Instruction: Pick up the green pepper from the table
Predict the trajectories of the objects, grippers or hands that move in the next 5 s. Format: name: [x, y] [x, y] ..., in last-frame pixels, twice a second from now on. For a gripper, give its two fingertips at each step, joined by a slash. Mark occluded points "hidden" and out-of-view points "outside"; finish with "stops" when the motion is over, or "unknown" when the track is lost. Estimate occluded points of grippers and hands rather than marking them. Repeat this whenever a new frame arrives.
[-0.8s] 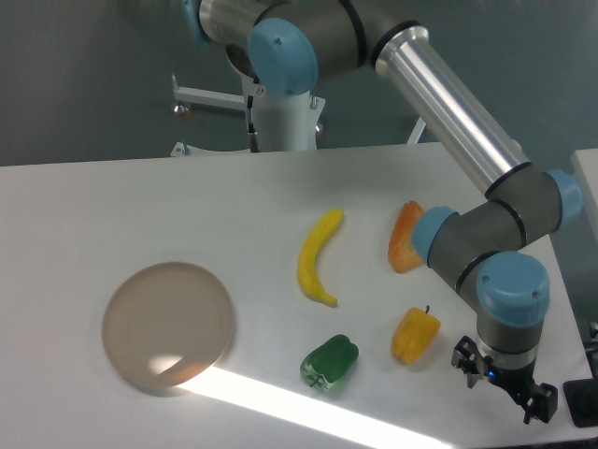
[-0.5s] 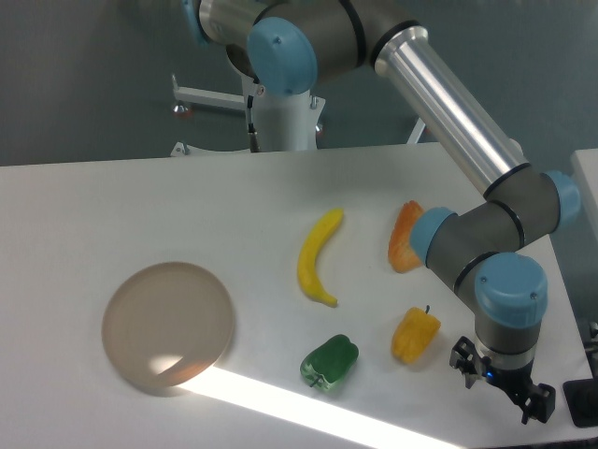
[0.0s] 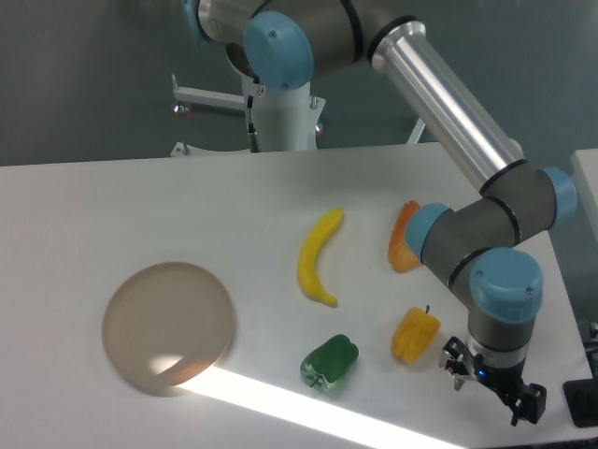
green bell pepper: [329, 362] [329, 362] [329, 362] [329, 362] [329, 362] [329, 362] [329, 362] [329, 362] [325, 362] [345, 356] [373, 343]
gripper: [516, 420]/[464, 388] [466, 408]/[410, 381] [411, 359]/[358, 335] [382, 352]/[334, 327] [366, 360]/[319, 334] [369, 364]/[322, 339] [364, 364]/[317, 338] [354, 364]/[309, 338] [343, 366]/[312, 348] [344, 366]/[326, 355] [394, 347]/[374, 336]

